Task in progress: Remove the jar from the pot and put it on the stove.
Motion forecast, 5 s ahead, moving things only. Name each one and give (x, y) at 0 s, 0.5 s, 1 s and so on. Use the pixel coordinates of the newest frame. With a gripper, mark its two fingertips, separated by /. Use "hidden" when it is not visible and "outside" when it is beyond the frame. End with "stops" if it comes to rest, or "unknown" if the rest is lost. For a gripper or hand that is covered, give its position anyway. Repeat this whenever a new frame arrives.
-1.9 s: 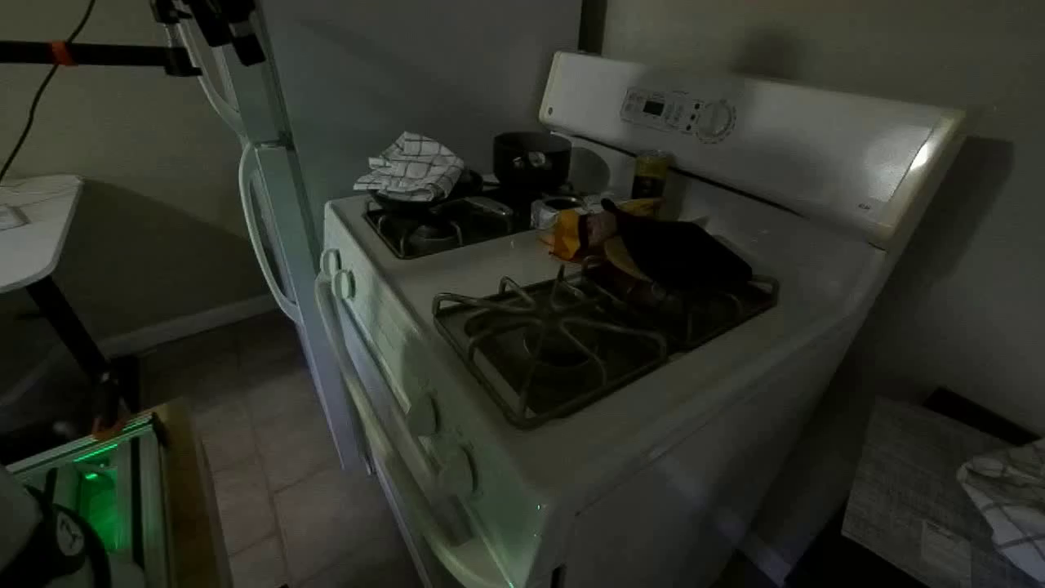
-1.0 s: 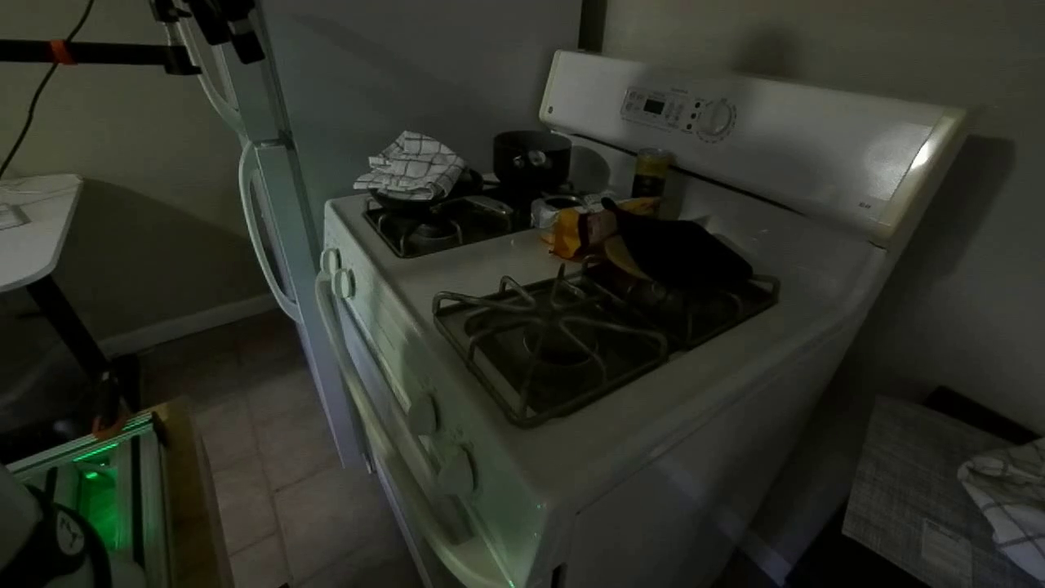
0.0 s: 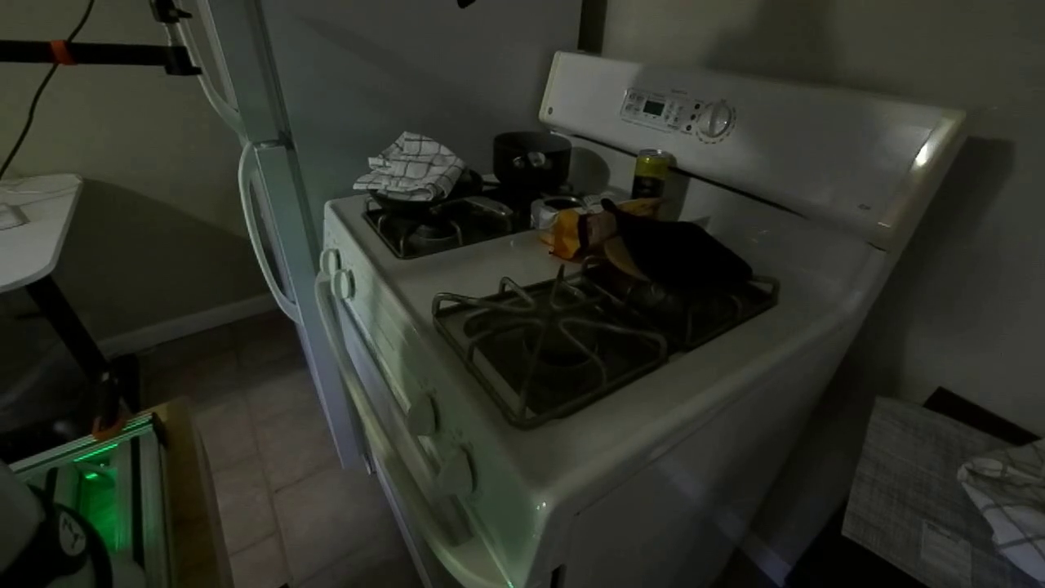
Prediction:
gripper: (466, 2)/outside outside (519, 32)/(474, 23) (552, 85)/(512, 78) (553, 94)/(515, 88) (548, 118)/(510, 115) (564, 124)/(525, 126) (565, 121)/(525, 125) (559, 123)/(518, 129) (556, 136)/(520, 138) (563, 151)/(527, 149)

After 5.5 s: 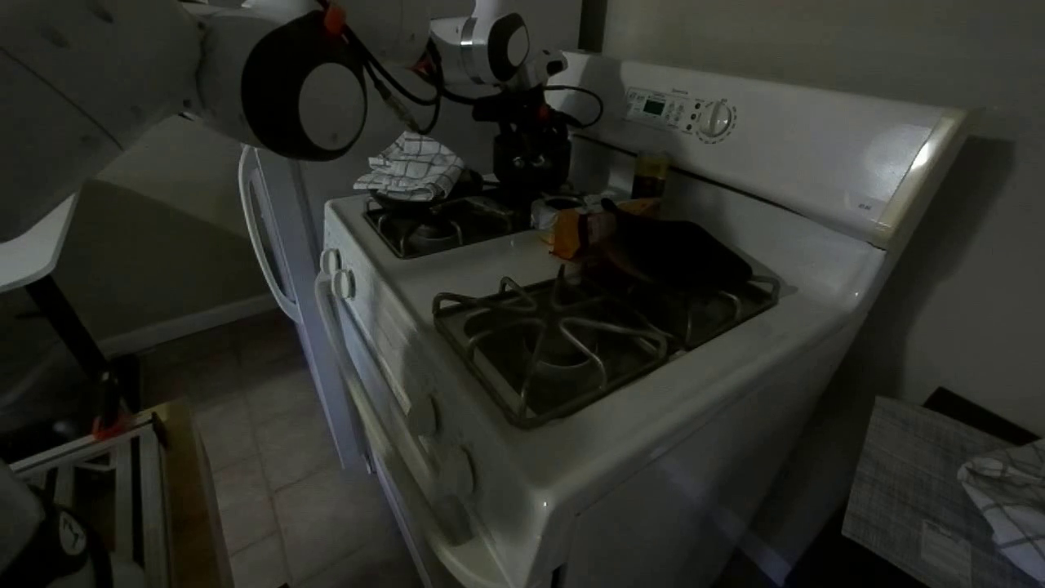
small glass jar: hidden hidden hidden hidden (533, 125) (556, 110) (565, 99) (556, 106) (569, 119) (589, 132) (606, 147)
gripper: (557, 157)/(526, 155) (551, 171)/(522, 168) (539, 175)/(521, 173) (541, 153)/(524, 151) (543, 123)/(524, 122) (573, 112)/(553, 109) (585, 106)/(565, 101) (572, 117)/(552, 111) (571, 117)/(551, 111) (608, 135)/(586, 132) (627, 155)/(603, 155)

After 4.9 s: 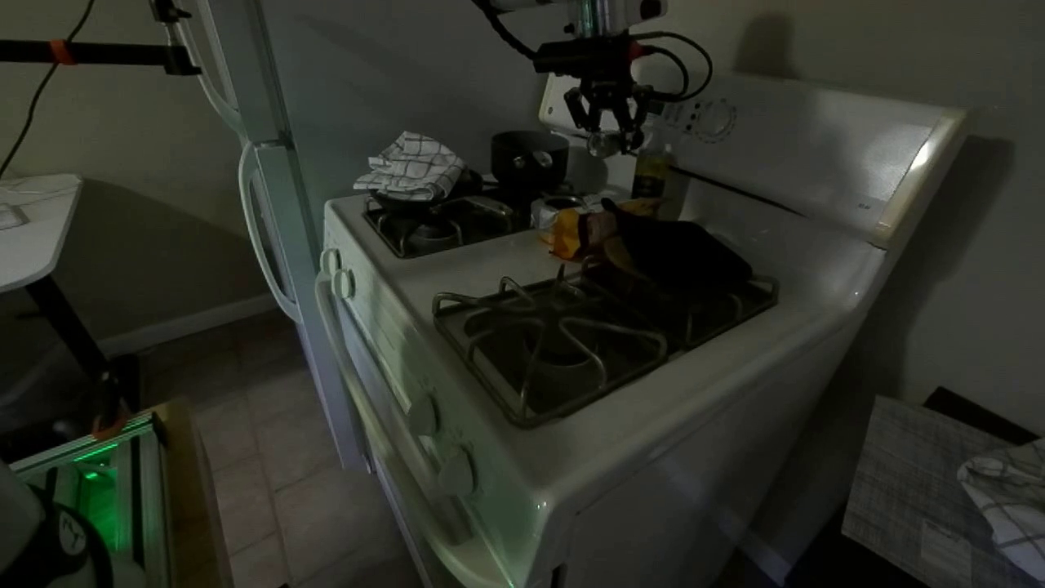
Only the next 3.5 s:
small glass jar: (606, 144) (605, 167) (603, 190) (597, 201) hidden hidden hidden hidden
gripper: (626, 152)/(602, 152) (623, 174)/(598, 176) (621, 197)/(597, 200) (618, 210)/(594, 212) (616, 211)/(593, 212) (615, 215)/(593, 214) (611, 217)/(591, 216) (611, 226)/(590, 224)

